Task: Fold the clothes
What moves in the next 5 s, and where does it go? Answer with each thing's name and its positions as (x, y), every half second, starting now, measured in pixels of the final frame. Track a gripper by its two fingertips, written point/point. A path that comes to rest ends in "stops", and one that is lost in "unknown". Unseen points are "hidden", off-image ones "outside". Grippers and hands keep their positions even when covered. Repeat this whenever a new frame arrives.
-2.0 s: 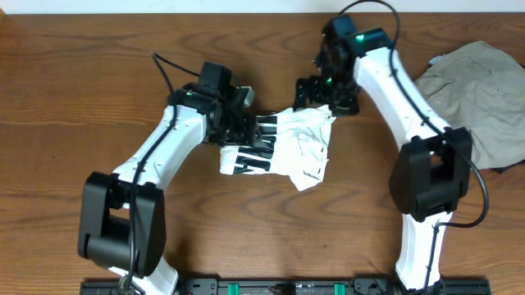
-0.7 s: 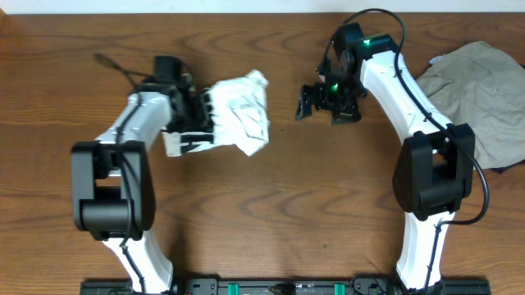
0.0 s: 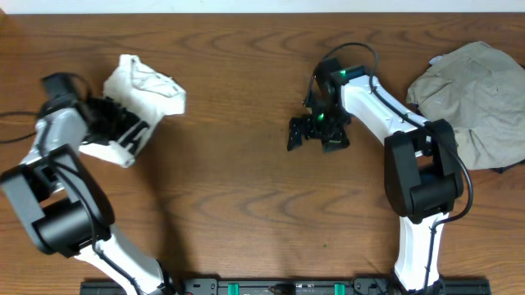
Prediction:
white T-shirt with black print: (133, 110) (124, 111) (125, 111) (126, 106) (123, 76) (118, 62) stops
robot's left gripper: (112, 125)/(114, 112) (114, 112)/(117, 92) (112, 111)/(123, 91) (129, 120)/(139, 98) (131, 84)/(136, 63) (125, 70)/(130, 48) (124, 64)/(129, 42) (116, 52)/(120, 27) (96, 120)/(99, 95) (101, 76)/(101, 75) (114, 79)/(114, 79)
robot's right gripper: (289, 149)/(321, 152) (280, 155)/(313, 156) (261, 167)/(293, 163) (255, 166)/(287, 163) (258, 171)/(291, 169) (258, 172)/(291, 170) (258, 172)/(291, 170) (257, 172)/(290, 170) (256, 171)/(289, 169) stops

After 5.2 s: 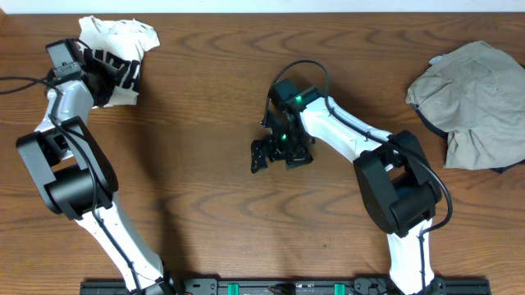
white T-shirt with black print: (115, 60) (116, 55) (119, 50) stops
robot's left gripper: (109, 79)/(109, 78) (106, 76)/(106, 76) (115, 61)/(116, 60) (117, 61)/(121, 50) (106, 32)/(116, 11) (116, 55)/(133, 34) (137, 132)/(172, 131) (152, 167)/(195, 174) (155, 167)/(194, 169) stops
robot's right gripper: (253, 170)/(285, 168) (253, 170)/(285, 168) (253, 171)/(285, 168) (255, 173)/(287, 171) (257, 174)/(290, 173) (282, 153)/(318, 154) (317, 171)/(360, 165) (375, 199)/(425, 200) (385, 199)/(435, 206) (386, 198)/(436, 206) (434, 192)/(478, 224)

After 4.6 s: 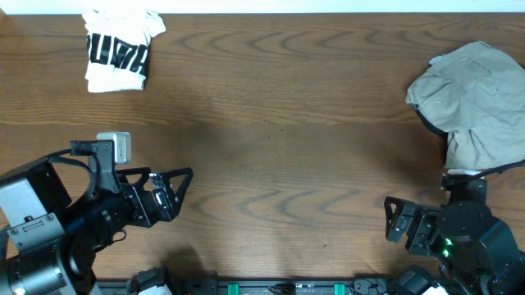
robot's left gripper: (155, 167)/(194, 169) (155, 167)/(194, 169) (155, 167)/(194, 169) (155, 167)/(194, 169) (155, 167)/(194, 169) (155, 167)/(194, 169) (155, 167)/(194, 169) (155, 167)/(194, 169) (160, 163)/(201, 170) (165, 136)/(207, 150) (157, 152)/(195, 154)
robot's right gripper: (386, 199)/(437, 207) (443, 191)/(483, 226) (427, 175)/(465, 197) (417, 153)/(451, 166) (403, 153)/(442, 159) (391, 161)/(431, 166) stops

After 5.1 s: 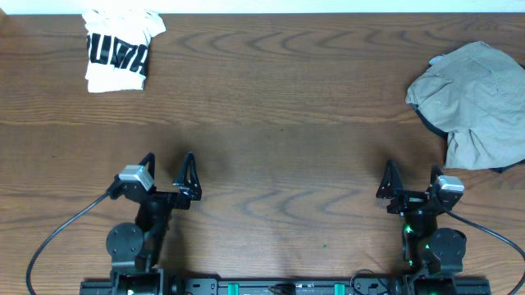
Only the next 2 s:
robot's left gripper: (155, 154)/(193, 156) (147, 162)/(184, 161) (141, 169)/(179, 163) stops

